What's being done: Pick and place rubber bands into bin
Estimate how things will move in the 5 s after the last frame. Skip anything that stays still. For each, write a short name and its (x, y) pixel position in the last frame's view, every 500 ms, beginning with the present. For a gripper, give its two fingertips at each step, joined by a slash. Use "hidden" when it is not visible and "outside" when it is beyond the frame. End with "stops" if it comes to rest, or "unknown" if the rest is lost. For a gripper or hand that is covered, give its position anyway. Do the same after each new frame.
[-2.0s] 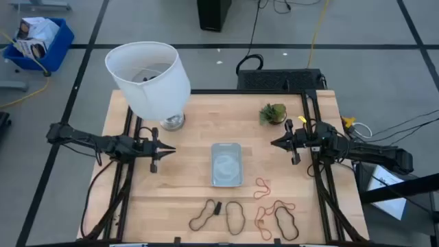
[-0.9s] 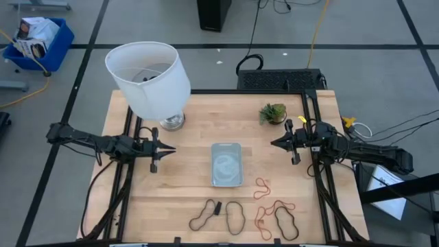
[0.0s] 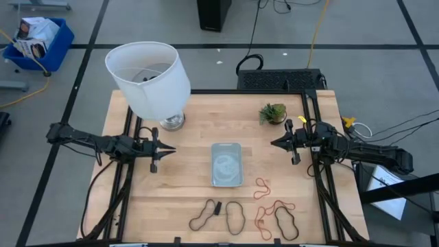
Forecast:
robot's right gripper: (270, 145)/(270, 145) (270, 145)/(270, 145) (270, 145)/(270, 145) (270, 145)/(270, 145) (270, 145)/(270, 145) (271, 141)/(271, 141) (274, 150)/(273, 145) (282, 183)/(280, 176) (286, 205)/(283, 198) (283, 215)/(279, 207) (280, 213)/(276, 206)

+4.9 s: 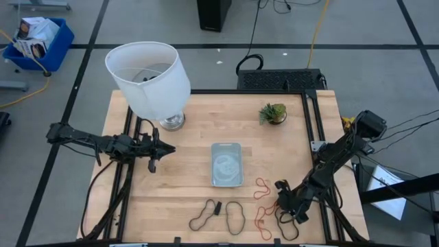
black rubber band: (287, 224) (287, 224) (287, 222) (263, 192) (238, 161) (235, 163) (231, 165) (229, 165) stops
robot's left gripper: (176, 148)/(176, 150) (176, 149)/(176, 151) (176, 149)/(176, 151) (176, 149)/(176, 151) (176, 149)/(176, 152) (176, 149)/(176, 152) (176, 148)/(176, 150) (176, 148)/(176, 150) (176, 149)/(176, 151) (177, 150)/(177, 152) (179, 162)/(178, 164)
robot's right gripper: (281, 213)/(277, 206) (279, 211)/(277, 207) (281, 208)/(281, 208) (250, 177)/(250, 177) (236, 151)/(236, 151) (229, 157)/(229, 157) (228, 154)/(228, 154) (227, 156)/(227, 154) (239, 160)/(237, 153) (262, 159)/(262, 159) (268, 156)/(268, 156)

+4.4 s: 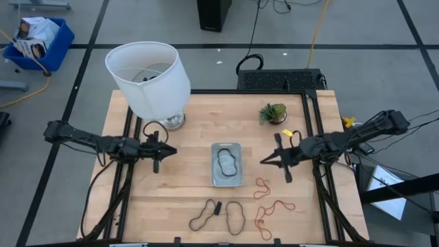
black rubber band: (203, 215) (203, 215) (203, 215) (203, 215) (203, 215) (203, 215) (203, 215) (203, 215) (200, 214) (187, 189) (180, 172)
robot's left gripper: (177, 150)/(177, 152) (179, 160)/(178, 162) (185, 178)/(184, 181) (202, 211)/(202, 211) (208, 206)/(209, 211) (207, 196)/(210, 207) (206, 193)/(209, 203) (206, 196)/(208, 203) (206, 199)/(206, 199) (191, 178)/(191, 178) (183, 165)/(183, 165)

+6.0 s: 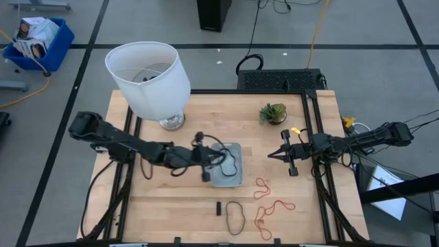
black rubber band: (218, 159) (230, 165) (228, 167) (229, 169) stops
robot's left gripper: (224, 153)/(224, 153) (234, 156)/(234, 156) (230, 155)/(230, 156) (230, 154)/(231, 160) (224, 160)/(223, 168) (197, 162)/(197, 162) (191, 159)/(191, 160) (192, 152)/(192, 152) stops
robot's right gripper: (268, 156)/(268, 156) (268, 156)/(268, 156) (268, 155)/(268, 155) (268, 156)/(268, 156) (268, 155)/(268, 155) (268, 156)/(268, 156) (268, 161)/(267, 161) (267, 176)/(265, 168) (276, 203)/(272, 194) (276, 208)/(272, 200) (276, 208)/(273, 202)

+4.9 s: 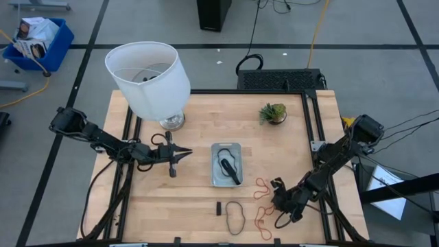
red rubber band: (276, 209) (276, 209) (276, 206) (275, 201) (275, 196) (260, 187) (245, 177) (235, 171) (228, 166) (226, 164) (224, 165)
robot's right gripper: (276, 208)/(272, 201) (275, 207)/(275, 206) (273, 210)/(273, 210) (276, 203)/(276, 203) (278, 190)/(278, 190) (262, 187)/(262, 187) (246, 167)/(246, 167) (230, 162)/(230, 162) (229, 159)/(229, 159) (229, 156)/(229, 152) (244, 153)/(244, 149)

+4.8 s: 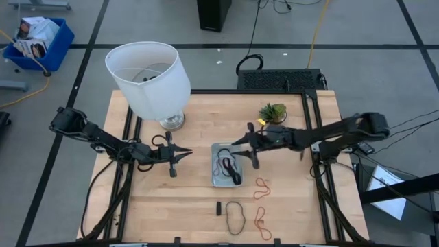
robot's left gripper: (192, 150)/(193, 152) (193, 151)/(193, 153) (193, 151)/(193, 153) (192, 147)/(192, 149) (195, 146)/(195, 148) (208, 177)/(208, 177) (219, 204)/(219, 206) (219, 210)/(216, 222) (220, 209)/(215, 221) (222, 205)/(219, 214) (220, 211)/(220, 212)
robot's right gripper: (233, 153)/(232, 145) (262, 152)/(262, 151) (270, 160)/(270, 160) (272, 157)/(272, 157) (280, 162)/(280, 162) stops

